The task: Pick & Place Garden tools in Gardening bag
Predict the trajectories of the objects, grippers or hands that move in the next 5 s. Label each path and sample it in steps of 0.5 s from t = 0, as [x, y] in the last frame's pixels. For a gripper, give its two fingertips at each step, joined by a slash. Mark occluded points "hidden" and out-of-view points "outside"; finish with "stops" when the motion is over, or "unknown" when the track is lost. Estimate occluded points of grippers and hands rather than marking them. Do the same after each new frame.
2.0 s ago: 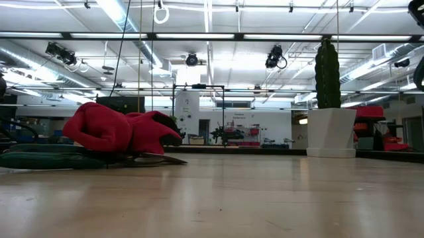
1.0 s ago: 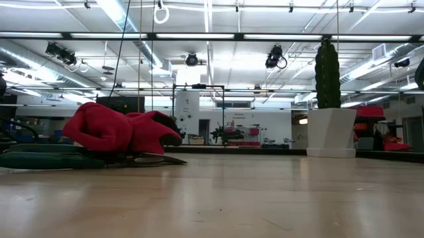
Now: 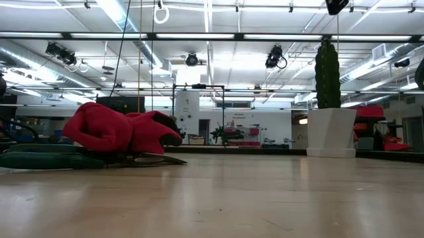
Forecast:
robot's right gripper: outside [295, 5]/[293, 19] [294, 7]/[292, 22] outside outside outside outside outside outside outside outside

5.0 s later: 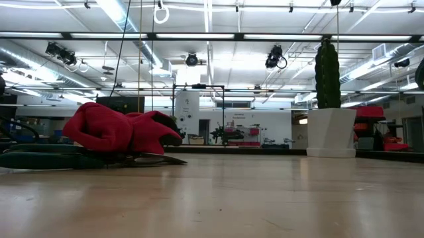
robot's left gripper: outside outside [113, 15]/[113, 15] [115, 32]/[115, 32] [95, 71]/[95, 71] [69, 88]/[69, 88] [72, 98]/[72, 98] [78, 122]/[78, 122] [83, 130]/[83, 129] [87, 132]/[81, 129] [88, 148]/[74, 146]

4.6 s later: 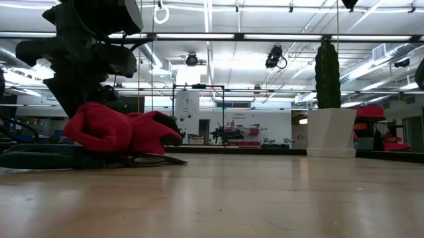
red and black gardening gloves: [123, 130] [123, 130] [123, 130] [123, 130] [123, 130] [124, 129] [124, 129] [142, 118] [172, 109] [190, 141] [188, 140]
small wooden-handled trowel: [131, 153] [131, 153] [131, 153] [131, 153] [131, 153] [131, 151] [132, 149] [153, 127] [176, 93] [196, 66] [222, 44]
robot's left gripper: [88, 133]/[81, 131] [89, 150]/[73, 148] [91, 156]/[75, 156] [93, 157]/[80, 157] [93, 157]/[83, 157] [88, 157]/[83, 157] [87, 157]/[81, 157] [115, 128]/[111, 128] [140, 96]/[137, 97] [158, 75]/[156, 74] [190, 61]/[190, 60]

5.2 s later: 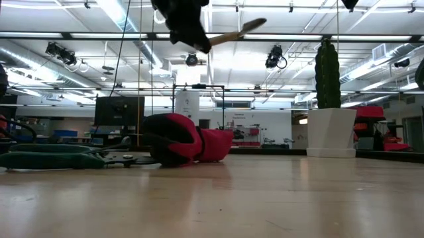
robot's left gripper: [208, 52]/[209, 49] [237, 21]/[239, 16] outside outside outside outside outside outside outside stops
robot's right gripper: outside outside outside outside outside outside outside outside [259, 4]/outside [251, 8]/outside [251, 3]/outside

